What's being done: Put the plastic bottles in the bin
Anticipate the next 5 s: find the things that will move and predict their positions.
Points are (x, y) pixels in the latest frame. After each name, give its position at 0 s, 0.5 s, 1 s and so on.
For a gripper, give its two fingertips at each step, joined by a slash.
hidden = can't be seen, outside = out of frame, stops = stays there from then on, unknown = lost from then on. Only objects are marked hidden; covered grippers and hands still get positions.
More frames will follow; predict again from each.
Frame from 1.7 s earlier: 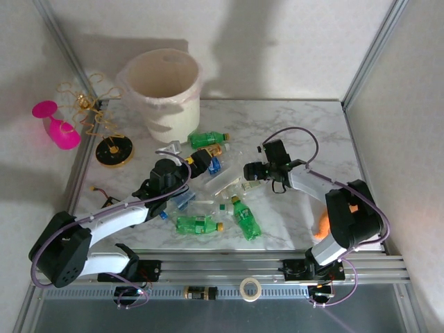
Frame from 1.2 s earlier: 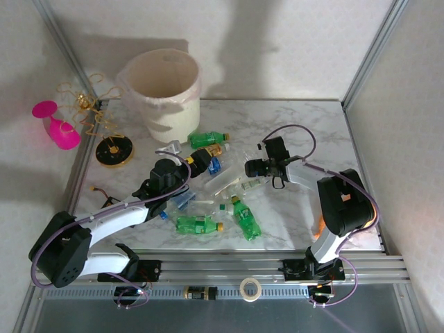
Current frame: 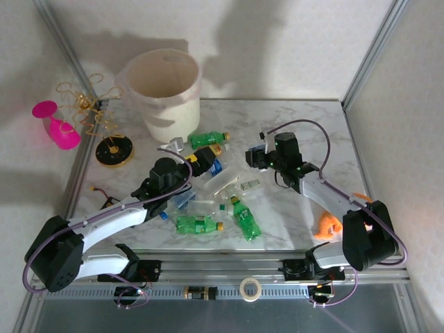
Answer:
clear bottle with blue label: (253, 148) (237, 148) (229, 148) (227, 149) (222, 141) (194, 90) (173, 69) hidden hidden hidden hidden
robot's left gripper: (197, 155)/(212, 149) (213, 150)/(229, 147) (218, 149)/(232, 147) (220, 149)/(231, 147) (215, 134)/(226, 133) (185, 82)/(197, 79) (154, 51)/(166, 46) (156, 67)/(172, 60) (150, 62)/(173, 51) (183, 82)/(207, 79) (199, 140)/(220, 140)
robot's right gripper: (248, 153)/(261, 150) (226, 160)/(237, 154) (215, 165)/(225, 158) (217, 167)/(227, 159) (215, 170)/(230, 158) (222, 170)/(239, 159) (228, 170)/(247, 160) (232, 168)/(252, 160) (232, 167)/(253, 160) (232, 172)/(253, 169) (243, 177)/(263, 185)

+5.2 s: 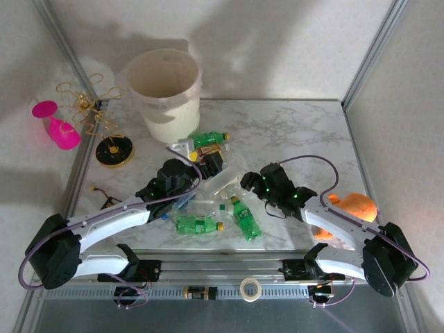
clear bottle with pale label: (243, 187) (243, 187) (243, 187) (244, 188) (246, 185) (252, 165) (250, 160) (247, 157) (244, 154) (236, 136) (201, 81)
robot's left gripper: (197, 152)/(218, 151) (187, 172)/(207, 169) (183, 171)/(203, 167) (182, 171)/(201, 166) (180, 170)/(200, 165) (191, 164)/(211, 163) (222, 163)/(238, 173) (235, 166)/(248, 175) (243, 169)/(248, 174) (234, 157)/(240, 160) (197, 86)/(207, 88)
robot's right gripper: (245, 181)/(262, 192) (247, 183)/(260, 199) (246, 179)/(257, 196) (247, 179)/(256, 194) (248, 175)/(256, 188) (257, 149)/(267, 159) (251, 144)/(263, 150) (245, 145)/(256, 148) (245, 145)/(255, 149) (255, 139)/(274, 143) (260, 152)/(280, 156)

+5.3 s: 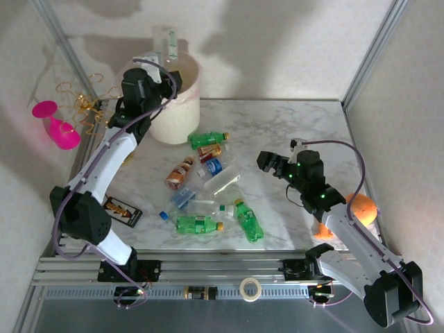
clear bottle with pale label: (166, 53) (165, 62) hidden hidden hidden hidden hidden hidden hidden hidden hidden
green bottle with yellow cap: (248, 221) (248, 221) (248, 221) (248, 221) (248, 221) (248, 221) (248, 221) (242, 192) (235, 163) (229, 157) (223, 157)
robot's left gripper: (167, 72)/(177, 72) (163, 80)/(176, 77) (161, 77)/(184, 72) (177, 83)/(203, 83) (196, 130)/(219, 130) (190, 144)/(210, 142) (191, 142)/(210, 139) (192, 142)/(210, 138) (197, 139)/(213, 138) (207, 144)/(220, 146) (220, 148)/(230, 151)
robot's right gripper: (261, 154)/(281, 159) (262, 155)/(282, 160) (262, 159)/(281, 163) (247, 177)/(266, 179) (235, 207)/(255, 202) (238, 225)/(257, 219) (242, 229)/(256, 225) (238, 213)/(250, 209) (227, 173)/(239, 169) (217, 169)/(227, 163) (214, 172)/(223, 165)

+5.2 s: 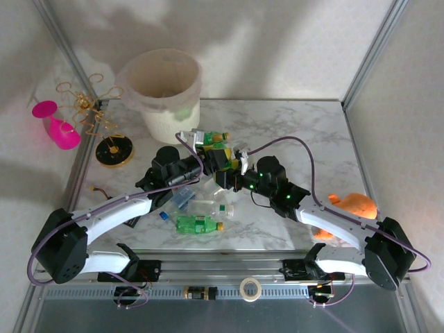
green bottle with yellow cap: (221, 157) (214, 143) (192, 107) (167, 66) (165, 65) hidden hidden hidden hidden hidden hidden
robot's left gripper: (222, 148)/(229, 150) (216, 139)/(225, 140) (188, 90)/(199, 89) (154, 52)/(167, 48) (158, 65)/(172, 62) (154, 62)/(176, 57) (160, 82)/(181, 77) (184, 138)/(203, 136) (175, 162)/(194, 156) stops
robot's right gripper: (214, 171)/(223, 165) (213, 172)/(230, 161) (221, 173)/(239, 165) (226, 174)/(245, 167) (228, 174)/(247, 169) (227, 175)/(246, 171) (224, 176)/(245, 175) (223, 174)/(242, 182) (219, 172)/(236, 185) (222, 171)/(237, 183) (227, 169)/(239, 181)

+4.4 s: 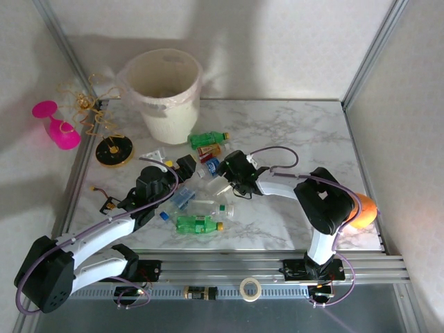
clear unlabelled bottle: (221, 182) (224, 181) (234, 180) (240, 171) (241, 164) (239, 162) (238, 155) (227, 129) (217, 104) (184, 62) (160, 44)
robot's left gripper: (172, 161)/(190, 155) (172, 161)/(190, 155) (175, 161)/(194, 155) (195, 153)/(213, 153) (218, 162)/(233, 168) (223, 168)/(238, 175) (236, 170)/(243, 174) (231, 167)/(240, 171) (218, 126)/(229, 129) (175, 56)/(188, 55) (158, 69)/(171, 67)
robot's right gripper: (222, 171)/(237, 184) (225, 169)/(237, 181) (241, 168)/(251, 179) (244, 156)/(255, 164) (243, 151)/(252, 155) (240, 155)/(249, 158) (239, 153)/(248, 157) (244, 147)/(259, 154) (257, 149)/(275, 157) (249, 158)/(267, 165) (245, 160)/(263, 166)

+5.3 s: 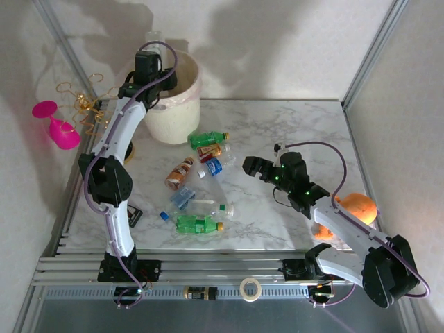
clear bottle with green neck label: (210, 209) (210, 209) (210, 209) (210, 209) (210, 209) (212, 209) (215, 207) (216, 204) (222, 188) (227, 170) (225, 171)
green bottle with yellow cap: (198, 225) (198, 225) (198, 225) (198, 225) (198, 225) (199, 225) (201, 232) (202, 231) (200, 222) (198, 215) (198, 215)
robot's left gripper: (156, 77)/(171, 75) (147, 65)/(171, 61) (159, 86)/(184, 82) (166, 152)/(183, 143) (158, 169)/(173, 157) (159, 166)/(173, 154) (162, 166)/(175, 153) (166, 166)/(178, 153) (182, 165)/(194, 154) (203, 161)/(216, 153) (214, 161)/(225, 155)
robot's right gripper: (246, 161)/(264, 166) (246, 162)/(264, 167) (232, 172)/(250, 173) (205, 194)/(224, 185) (196, 210)/(213, 195) (198, 211)/(215, 194) (203, 211)/(220, 194) (212, 211)/(222, 201) (216, 192)/(227, 184) (218, 174)/(229, 168) (214, 175)/(224, 169)

